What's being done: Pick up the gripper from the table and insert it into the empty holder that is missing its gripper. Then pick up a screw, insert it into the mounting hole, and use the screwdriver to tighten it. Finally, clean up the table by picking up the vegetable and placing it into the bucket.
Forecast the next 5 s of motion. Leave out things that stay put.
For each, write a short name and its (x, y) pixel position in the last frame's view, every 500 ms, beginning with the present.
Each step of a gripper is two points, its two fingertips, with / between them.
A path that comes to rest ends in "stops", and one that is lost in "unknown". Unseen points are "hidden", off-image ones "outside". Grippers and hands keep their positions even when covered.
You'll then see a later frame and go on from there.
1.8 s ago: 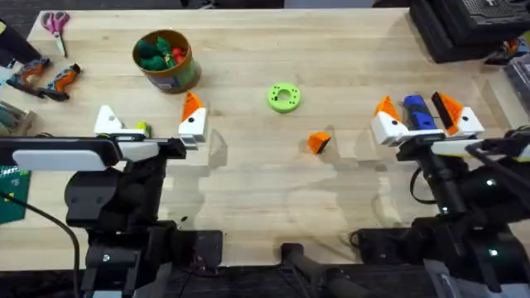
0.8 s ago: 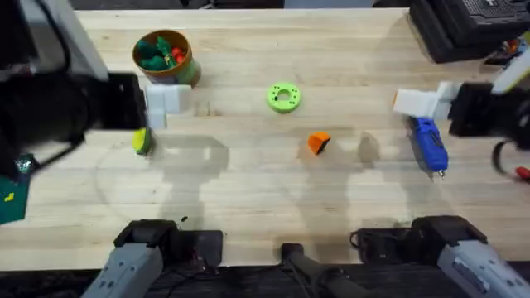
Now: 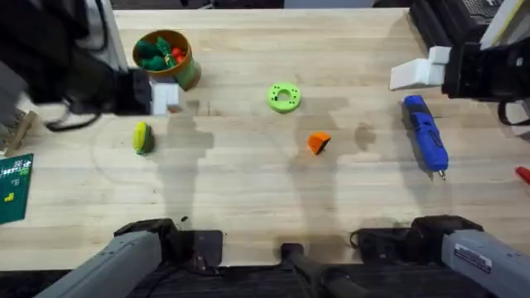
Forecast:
left gripper: (165, 108)/(177, 108) (148, 127)/(161, 128) (147, 129)/(160, 130) (135, 129)/(168, 129) (112, 106)/(180, 98) (102, 73)/(182, 52) (123, 78)/(200, 65) (148, 93)/(222, 96) (160, 100)/(232, 110) (164, 101)/(237, 113) (164, 97)/(239, 117)

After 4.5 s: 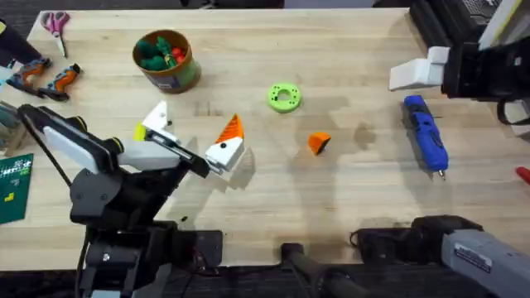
orange gripper fingertip: (319, 142) (319, 142) (319, 142) (319, 142) (319, 142) (319, 142) (319, 142) (310, 133) (295, 118) (280, 102) (266, 104)
left gripper: (164, 101)/(237, 113) (164, 97)/(239, 117) (169, 97)/(243, 121) (177, 98)/(249, 127) (189, 101)/(257, 138) (190, 101)/(258, 138) (190, 101)/(258, 138) (193, 103)/(260, 143) (200, 106)/(264, 150) (206, 110)/(268, 158) (210, 111)/(269, 162)
right gripper: (391, 86)/(441, 93) (391, 86)/(441, 93) (390, 87)/(440, 93) (379, 92)/(429, 96) (327, 121)/(374, 112) (298, 147)/(339, 131) (292, 158)/(329, 138) (288, 148)/(319, 131) (280, 129)/(303, 119) (273, 110)/(287, 106) (264, 109)/(274, 108)

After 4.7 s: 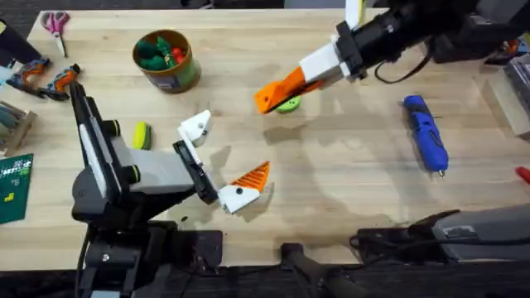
orange gripper fingertip: (274, 96) (261, 109) (248, 121) (236, 132) (230, 133) (224, 134) (219, 132) (213, 128) (208, 126) (208, 126) (215, 128)
left gripper: (209, 111)/(269, 161) (210, 112)/(270, 163) (212, 113)/(270, 165) (213, 113)/(271, 166) (212, 113)/(270, 165) (212, 113)/(269, 164) (210, 113)/(269, 162) (209, 113)/(267, 160) (203, 110)/(264, 152) (204, 110)/(265, 153) (242, 122)/(270, 163)
right gripper: (270, 103)/(281, 101) (260, 114)/(270, 113) (249, 125)/(259, 125) (240, 133)/(250, 135) (233, 134)/(244, 135) (227, 134)/(238, 136) (220, 131)/(231, 133) (212, 125)/(223, 128) (207, 123)/(218, 127) (207, 123)/(218, 127) (211, 118)/(226, 136)

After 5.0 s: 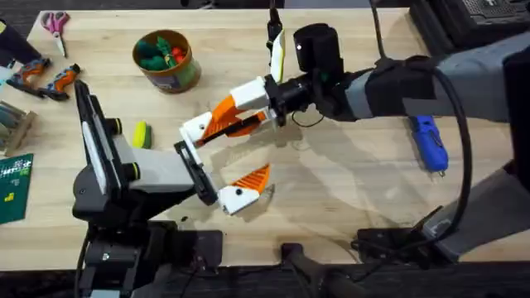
right gripper: (211, 118)/(226, 136) (242, 101)/(261, 113) (273, 85)/(295, 90) (261, 106)/(291, 97) (253, 112)/(286, 98) (257, 114)/(287, 98) (258, 114)/(287, 98) (262, 116)/(287, 99) (270, 108)/(279, 102) stops

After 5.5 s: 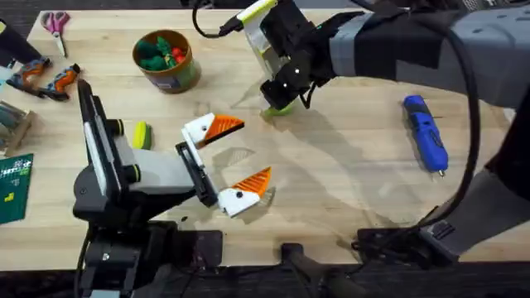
right gripper: (271, 106)/(276, 103) (271, 110)/(279, 104) (271, 115)/(284, 105) (274, 111)/(279, 108) (273, 118)/(280, 113) (270, 118)/(284, 108) (271, 119)/(281, 112) (274, 110)/(279, 107) (275, 92)/(280, 90) (276, 75)/(280, 73) (255, 88)/(259, 86)

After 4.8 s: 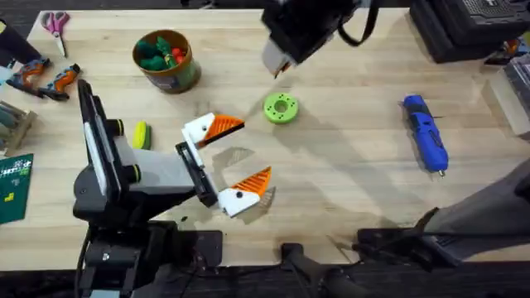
right gripper: (274, 74)/(278, 72) (233, 104)/(238, 102) (200, 129)/(205, 126) (199, 130)/(204, 128) (197, 132)/(202, 130) (195, 134)/(200, 132) (195, 132)/(200, 130) (196, 131)/(201, 129) (197, 132)/(202, 129) stops

